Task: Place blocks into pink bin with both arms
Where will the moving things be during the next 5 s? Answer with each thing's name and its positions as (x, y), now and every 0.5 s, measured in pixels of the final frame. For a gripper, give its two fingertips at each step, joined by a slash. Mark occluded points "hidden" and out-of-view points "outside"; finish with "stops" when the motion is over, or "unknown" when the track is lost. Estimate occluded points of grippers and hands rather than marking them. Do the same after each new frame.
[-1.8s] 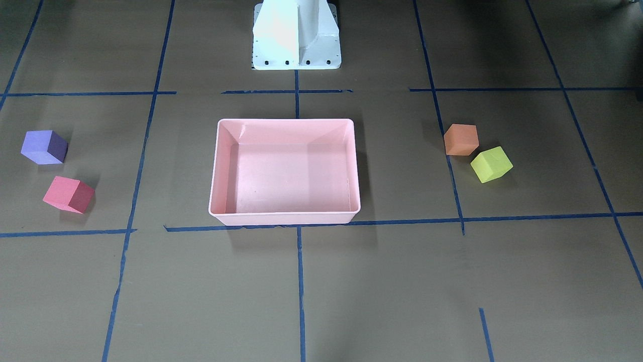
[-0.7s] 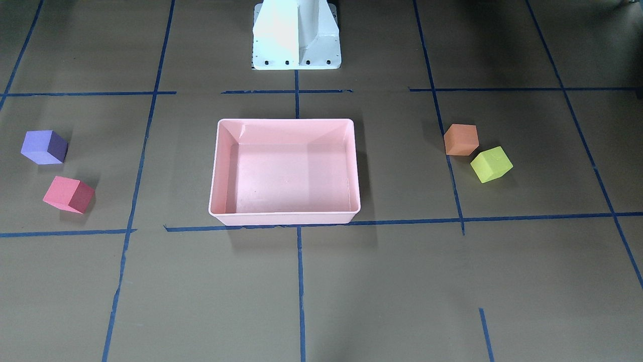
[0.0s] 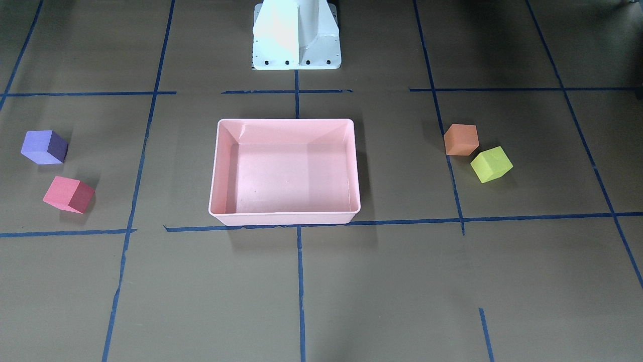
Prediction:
purple block: (44, 147) (44, 147) (44, 147) (44, 147) (44, 147) (51, 146) (71, 142) (155, 136) (212, 149) (270, 163) (260, 174)
robot's left gripper: outside/(629, 99) outside/(629, 99) outside/(629, 99) outside/(629, 99) outside/(629, 98) outside/(621, 98) (617, 120)/(584, 114) (532, 127)/(502, 119) (490, 133)/(460, 126) (483, 135)/(452, 128) (477, 137)/(446, 131)
robot's right gripper: outside outside (11, 132)/outside (44, 140)/(6, 145) (55, 144)/(18, 147) (57, 148)/(33, 151) (76, 140)/(51, 145) (160, 134)/(135, 137) (266, 145)/(241, 144) (284, 155)/(255, 151) (273, 155)/(238, 150)

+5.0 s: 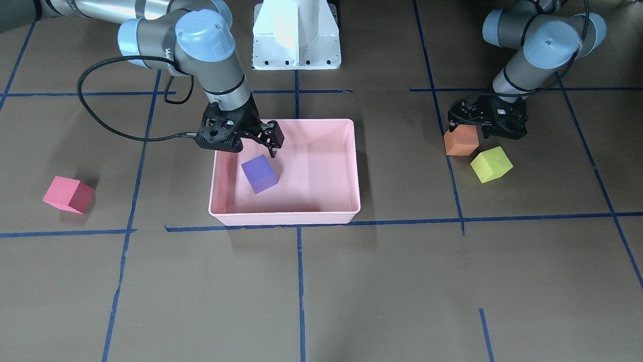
pinkish-red block: (68, 194) (68, 194) (68, 194) (68, 194) (68, 194) (68, 194) (68, 194) (68, 194) (69, 195) (104, 188) (156, 176)
orange block: (461, 140) (458, 139) (455, 138) (430, 132) (362, 119) (352, 142) (341, 165) (335, 180) stops
robot's left gripper: (477, 137)/(446, 131) (469, 140)/(439, 136) (458, 142)/(438, 139) (416, 131)/(395, 125) (352, 126)/(329, 120) (333, 139)/(304, 132) (331, 135)/(295, 126) (331, 134)/(295, 124) (334, 129)/(299, 118) (381, 140)/(347, 131) (445, 153)/(411, 146)
robot's right gripper: (273, 155)/(238, 150) (258, 156)/(222, 150) (184, 166)/(146, 160) (96, 182)/(51, 180) (59, 195)/(12, 195) (61, 208)/(20, 209) (70, 204)/(32, 200) (76, 201)/(39, 197) (87, 196)/(51, 192) (100, 188)/(76, 187) (197, 171)/(175, 170)

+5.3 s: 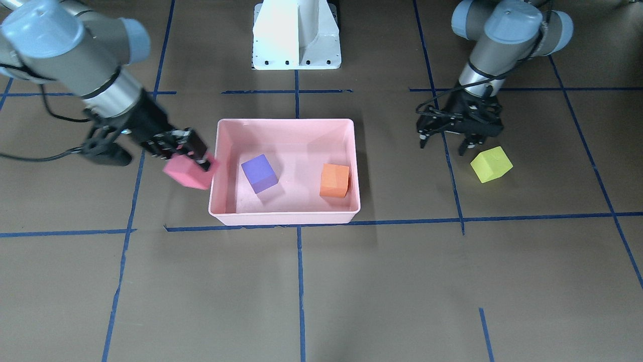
pinkish-red block: (191, 169) (233, 169) (274, 168) (288, 168) stops
yellow block: (491, 164) (491, 164) (491, 164) (491, 164) (491, 164) (491, 164) (462, 156) (432, 148) (400, 144) (366, 148) (332, 152)
robot's left gripper: (480, 159)/(444, 153) (511, 159)/(475, 152) (524, 155)/(491, 155) (520, 156)/(490, 161) (510, 156)/(480, 162) (504, 162)/(474, 169) (487, 164)/(463, 170) (465, 158)/(448, 160) (388, 133)/(369, 134) (338, 120)/(316, 118) (345, 120)/(310, 117)
robot's right gripper: (265, 153)/(243, 152) (304, 150)/(277, 148) (290, 145)/(257, 144) (204, 166)/(173, 160) (181, 172)/(151, 165) (180, 172)/(149, 165) (178, 173)/(148, 166) (172, 176)/(142, 168) (147, 181)/(115, 173) (139, 181)/(107, 174) (137, 182)/(105, 174)

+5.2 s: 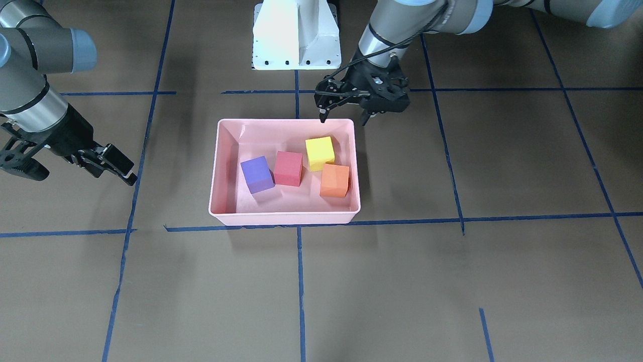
robot's left gripper: (355, 124)/(318, 121) (446, 134)/(408, 126) (571, 135)/(529, 126) outside/(617, 118) outside/(638, 111) outside/(641, 109) outside/(641, 109) outside/(639, 110) stops
robot's right gripper: (134, 182)/(102, 175) (75, 182)/(39, 178) outside outside outside outside outside outside outside outside outside

